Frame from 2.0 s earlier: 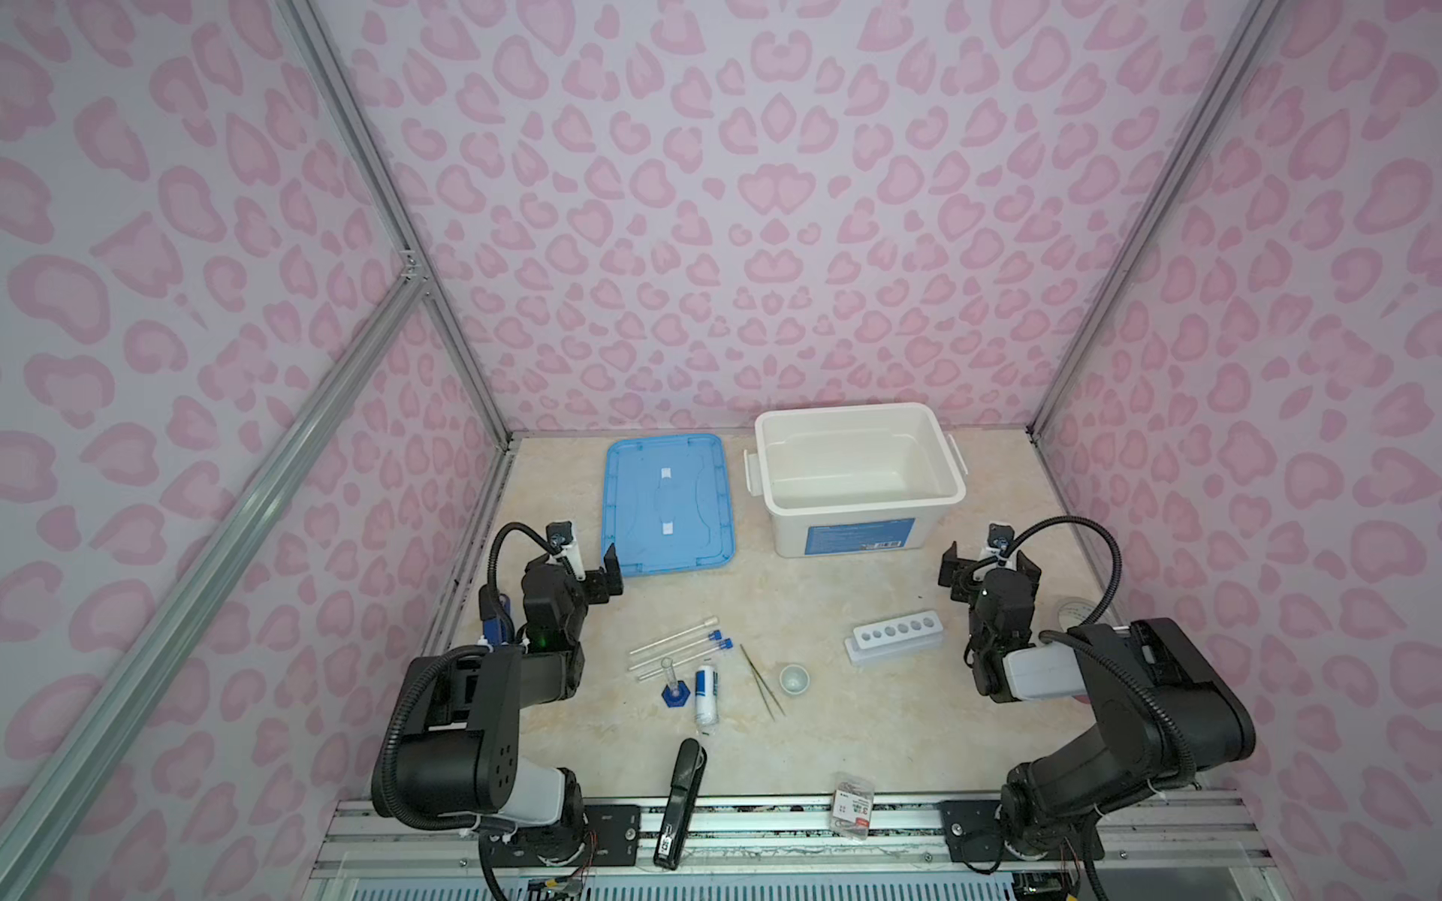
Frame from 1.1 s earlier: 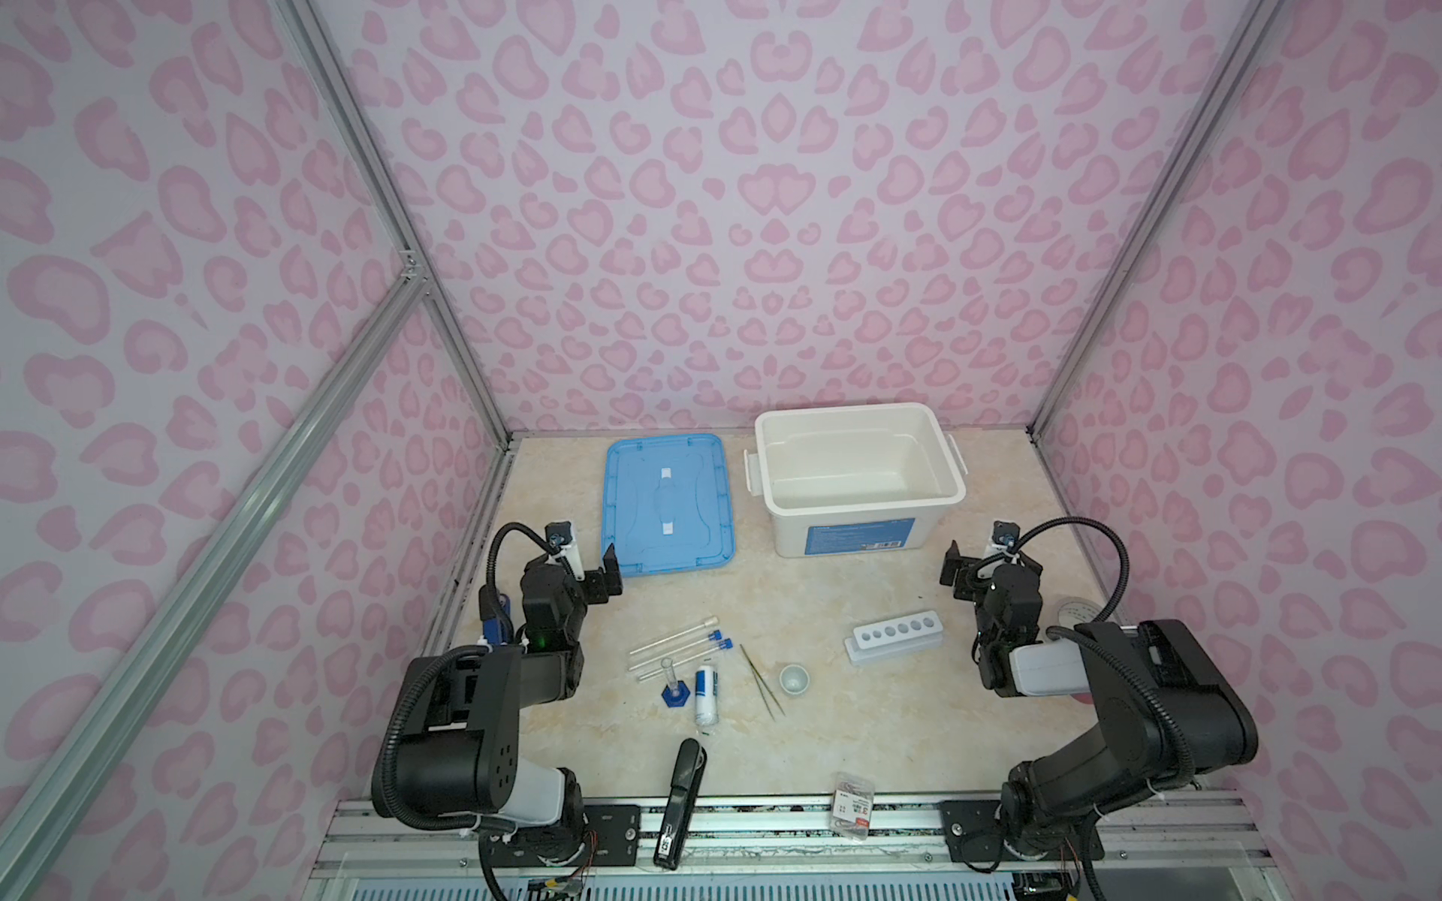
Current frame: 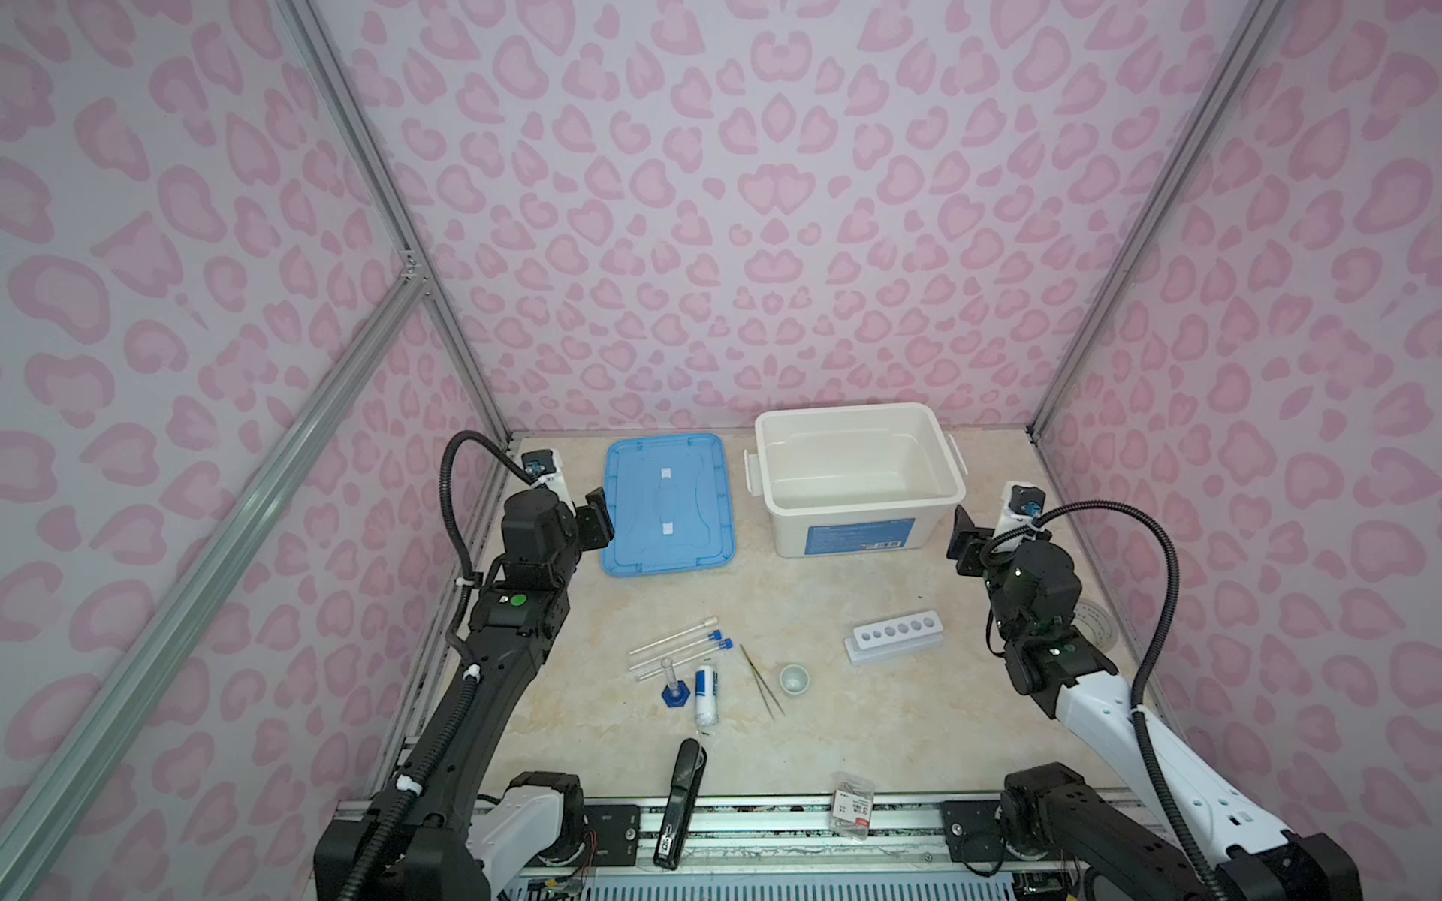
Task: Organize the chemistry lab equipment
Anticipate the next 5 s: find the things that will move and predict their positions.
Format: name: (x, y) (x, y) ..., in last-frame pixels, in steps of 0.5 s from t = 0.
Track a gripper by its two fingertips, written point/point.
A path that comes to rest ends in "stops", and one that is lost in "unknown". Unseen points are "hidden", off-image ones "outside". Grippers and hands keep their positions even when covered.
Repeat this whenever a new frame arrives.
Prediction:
clear test tube with pale stopper: (674, 637) (674, 637) (674, 637) (674, 637) (674, 637) (674, 637) (674, 636) (674, 633) (674, 631) (677, 623) (687, 601)
robot's left gripper: (563, 498)/(603, 491) (628, 568)/(662, 580) (644, 595)/(669, 613) (647, 609)/(668, 631) (652, 622)/(668, 643) (655, 619)/(670, 640) (662, 623)/(674, 642) (668, 627)/(675, 639) (670, 631)/(674, 638) (675, 621)/(679, 628) (684, 585)/(689, 592)
robot's right gripper: (957, 508)/(1007, 512) (898, 522)/(942, 515) (878, 531)/(916, 522) (873, 533)/(910, 524) (874, 536)/(911, 526) (871, 543)/(908, 534) (869, 541)/(905, 532) (867, 543)/(903, 534) (866, 544)/(902, 535) (869, 537)/(904, 529) (879, 537)/(916, 529)

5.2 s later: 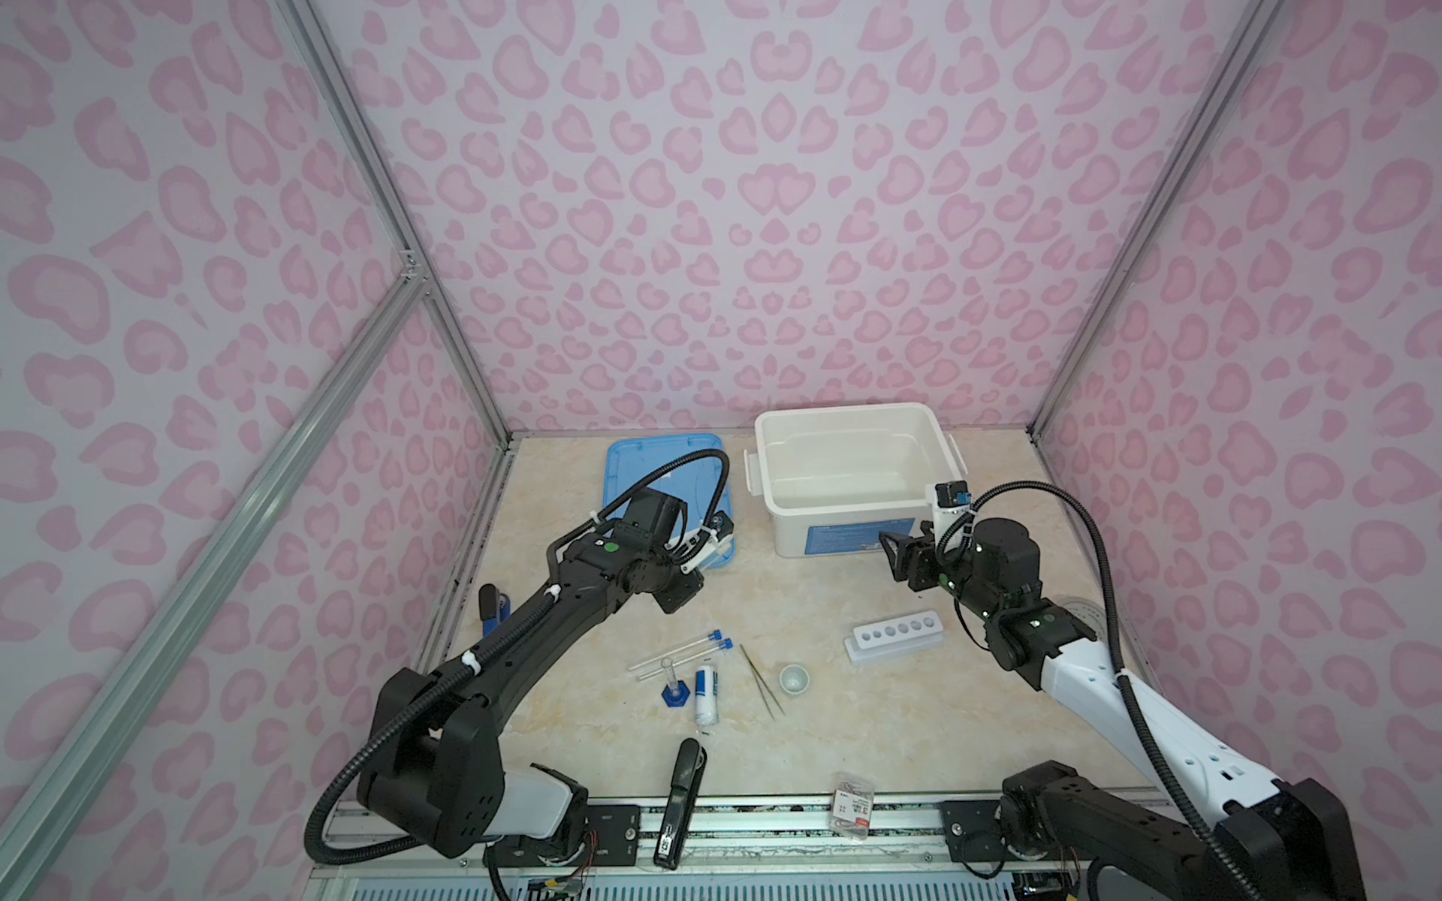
clear test tube with pale stopper: (692, 592) (717, 561) (728, 556) (730, 556) (730, 556) (730, 556) (730, 556) (758, 559) (843, 569) (923, 585) (936, 595)
robot's left gripper: (691, 571)/(696, 578) (721, 553)/(726, 561) (737, 555)/(742, 563) (743, 559)/(747, 567) (744, 560)/(748, 568) (744, 559)/(748, 568) (743, 558)/(748, 568) (733, 543)/(753, 577) (715, 520)/(741, 552) stops
robot's right gripper: (881, 533)/(920, 524) (851, 521)/(885, 506) (794, 527)/(814, 510) (760, 534)/(774, 518) (747, 534)/(757, 521) (747, 530)/(753, 522) (749, 528)/(752, 525) (762, 526)/(766, 522) (855, 531)/(862, 528) (941, 554)/(949, 554) (947, 570)/(955, 570)

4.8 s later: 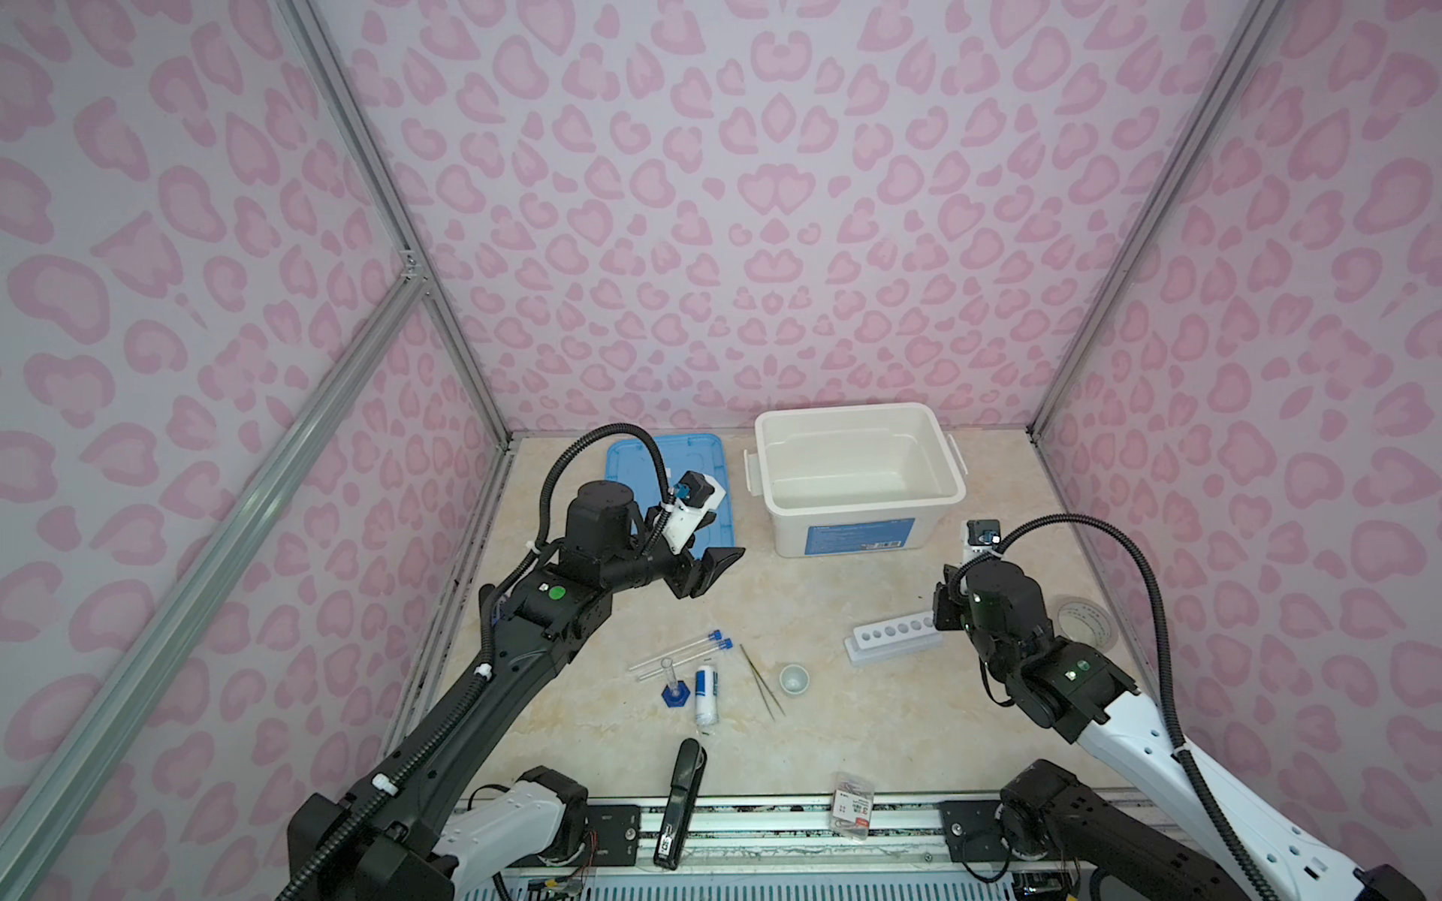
robot's left gripper: (715, 518)/(742, 550) (715, 518)/(742, 550) (715, 518)/(741, 550) (713, 517)/(740, 549) (713, 519)/(740, 550) (715, 521)/(741, 552) (713, 533)/(739, 564) (695, 567)/(719, 597) (678, 581)/(699, 611) (671, 601)/(689, 630) (675, 612)/(691, 642)
robot's right gripper: (947, 569)/(955, 568) (948, 569)/(956, 570) (943, 571)/(951, 571) (941, 578)/(948, 578) (940, 578)/(950, 578) (934, 573)/(961, 575) (945, 530)/(977, 532) (907, 522)/(935, 518) (893, 527)/(919, 522) stops

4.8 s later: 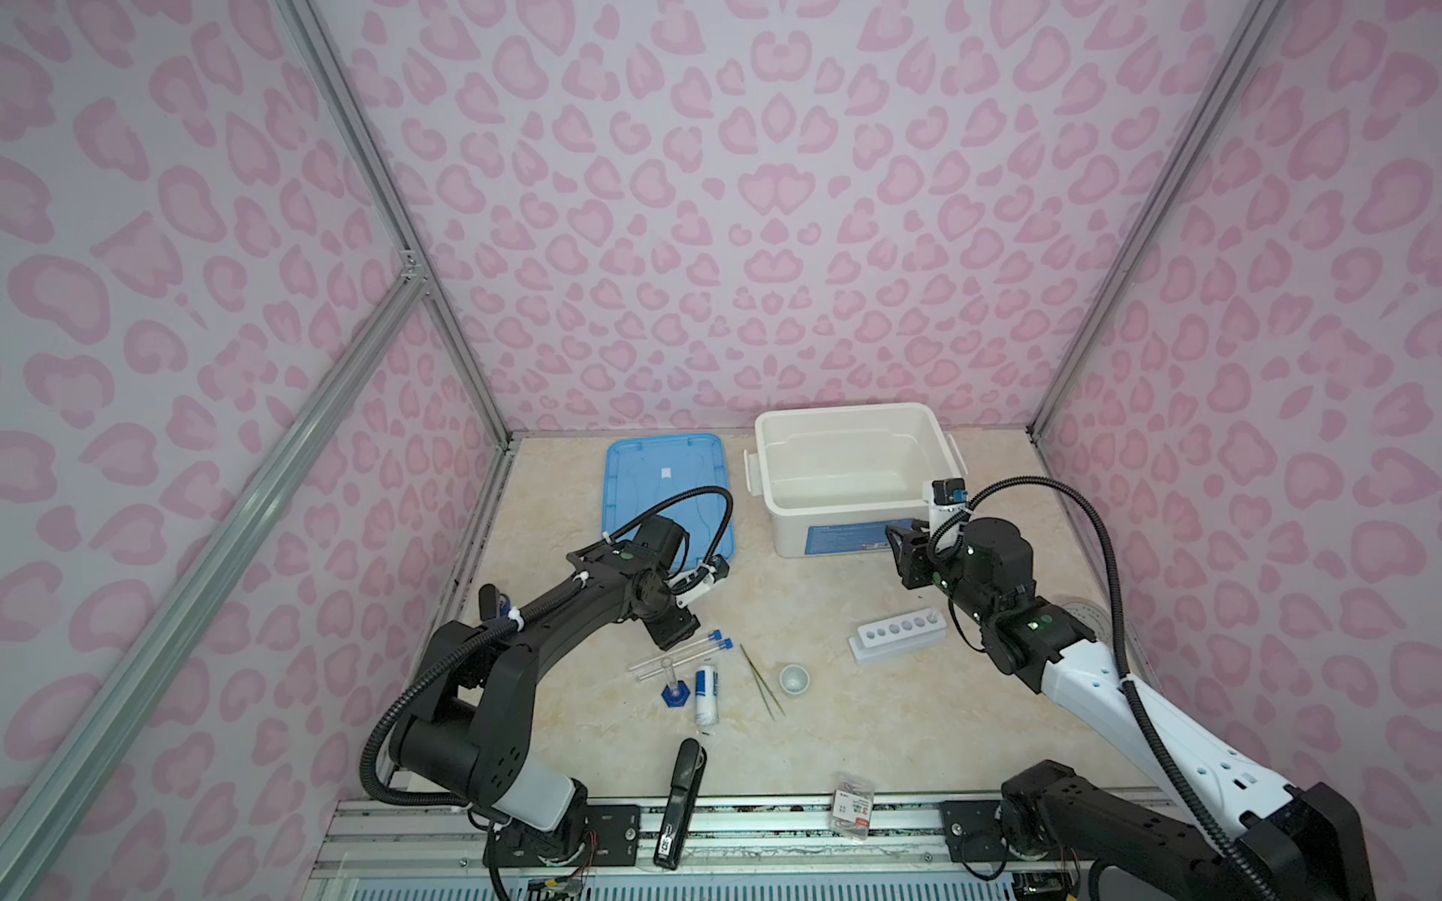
clear test tube with blue cap: (676, 651) (675, 651) (673, 650) (670, 644) (673, 639) (677, 639) (679, 641) (680, 639) (688, 611) (711, 565) (728, 547)
robot's left gripper: (672, 607)/(689, 636) (677, 618)/(692, 647) (675, 621)/(689, 648) (681, 628)/(688, 642) (688, 625)/(692, 633) (685, 628)/(692, 642) (675, 635)/(682, 649) (677, 639)/(681, 646) (687, 609)/(691, 616) (714, 558)/(719, 565) (731, 551)/(735, 558)
robot's right gripper: (887, 528)/(910, 524) (886, 523)/(909, 519) (886, 525)/(909, 521) (889, 528)/(911, 525) (890, 529)/(911, 526) (888, 529)/(910, 526) (879, 530)/(899, 527) (880, 527)/(901, 524) (884, 526)/(905, 523) (868, 519)/(888, 513) (820, 534)/(838, 523)

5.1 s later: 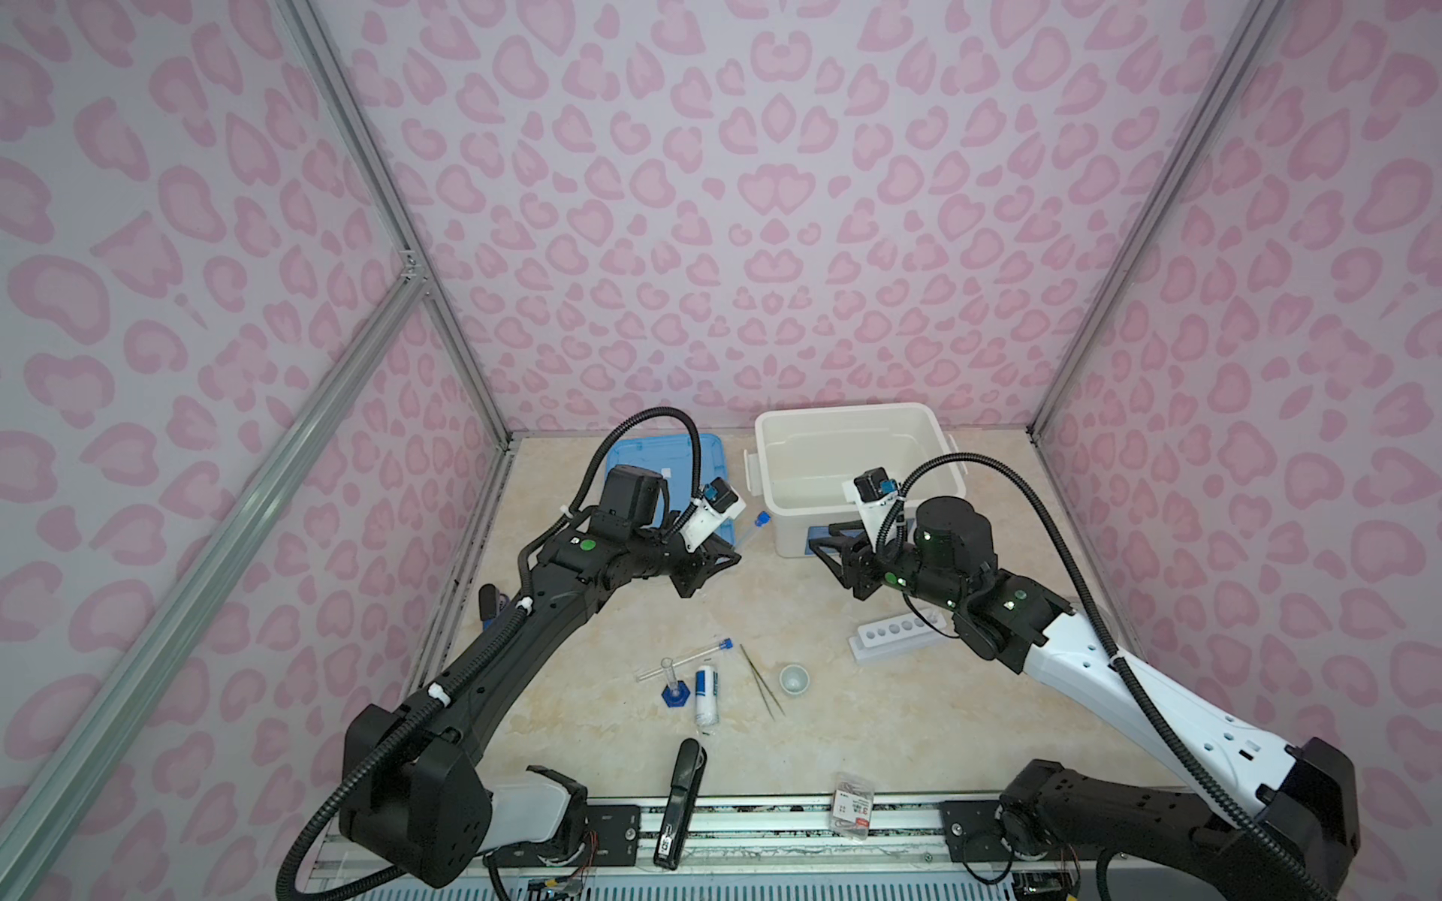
clear test tube with blue cap: (730, 547) (737, 547) (739, 550) (739, 550) (739, 550) (739, 550) (759, 551) (818, 563) (892, 580) (915, 595) (927, 603)
robot's right gripper: (810, 542)/(828, 530) (779, 542)/(795, 530) (761, 530)/(774, 519) (756, 529)/(765, 521) (755, 527)/(762, 521) (755, 526)/(761, 521) (770, 523)/(776, 519) (828, 537)/(836, 533) (891, 550)/(901, 547) (926, 566)/(937, 564) (933, 579)/(943, 578)

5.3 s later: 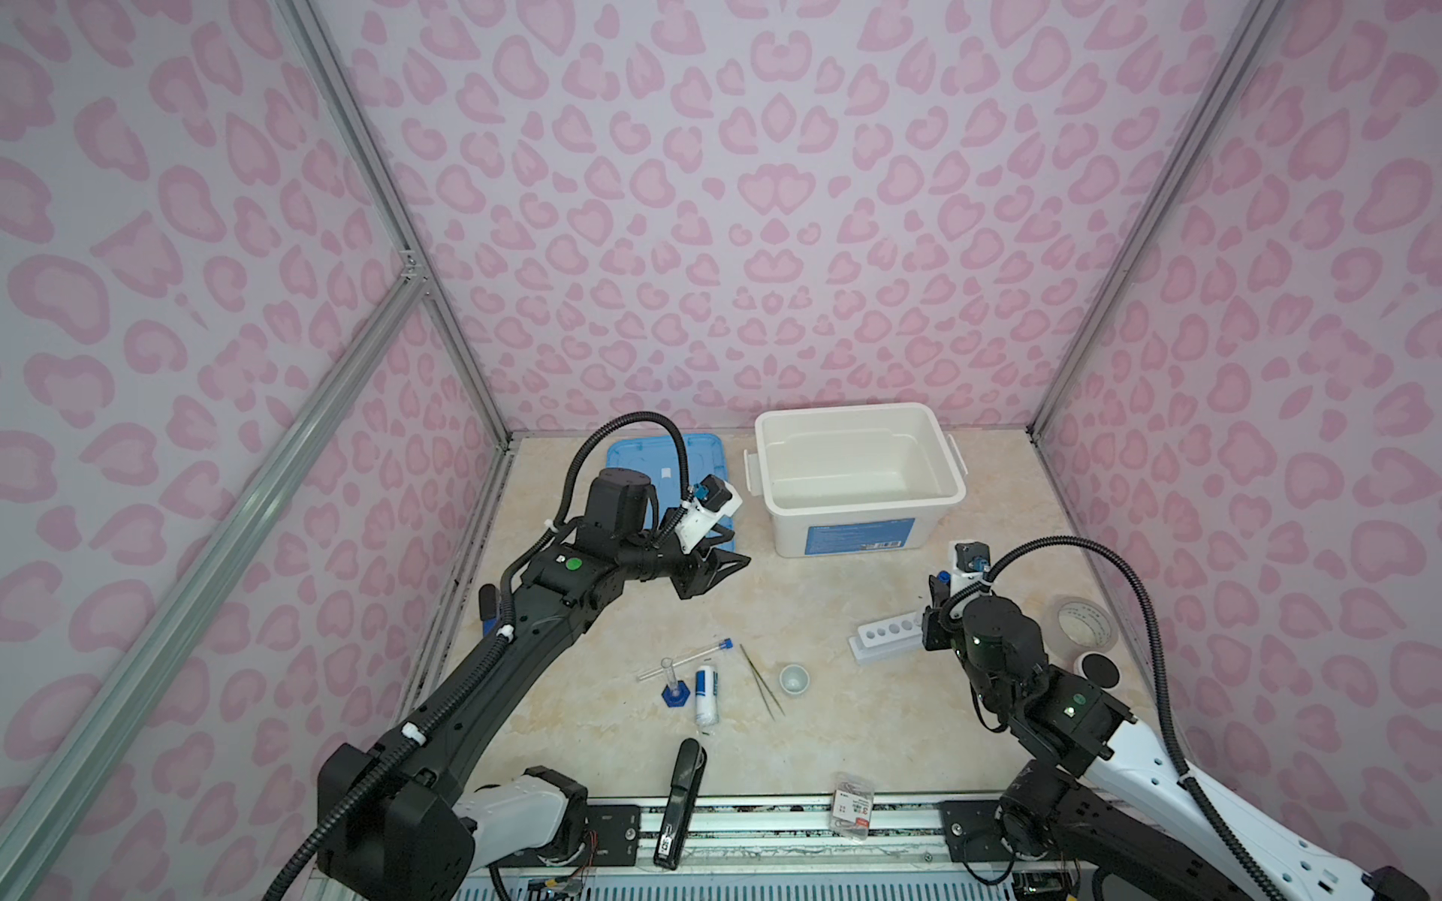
robot's left gripper: (734, 537)/(748, 560) (734, 537)/(748, 560) (734, 537)/(748, 561) (734, 537)/(748, 561) (734, 537)/(748, 561) (734, 537)/(748, 561) (733, 537)/(748, 561) (733, 537)/(747, 561) (732, 538)/(746, 563) (713, 560)/(728, 583) (689, 596)/(704, 618)
robot's right gripper: (932, 578)/(943, 577) (932, 581)/(942, 580) (930, 585)/(940, 584) (926, 591)/(936, 590) (923, 592)/(933, 591) (921, 591)/(935, 590) (921, 586)/(935, 585) (925, 569)/(940, 567) (920, 530)/(936, 527) (869, 501)/(883, 495) (844, 503)/(857, 497)

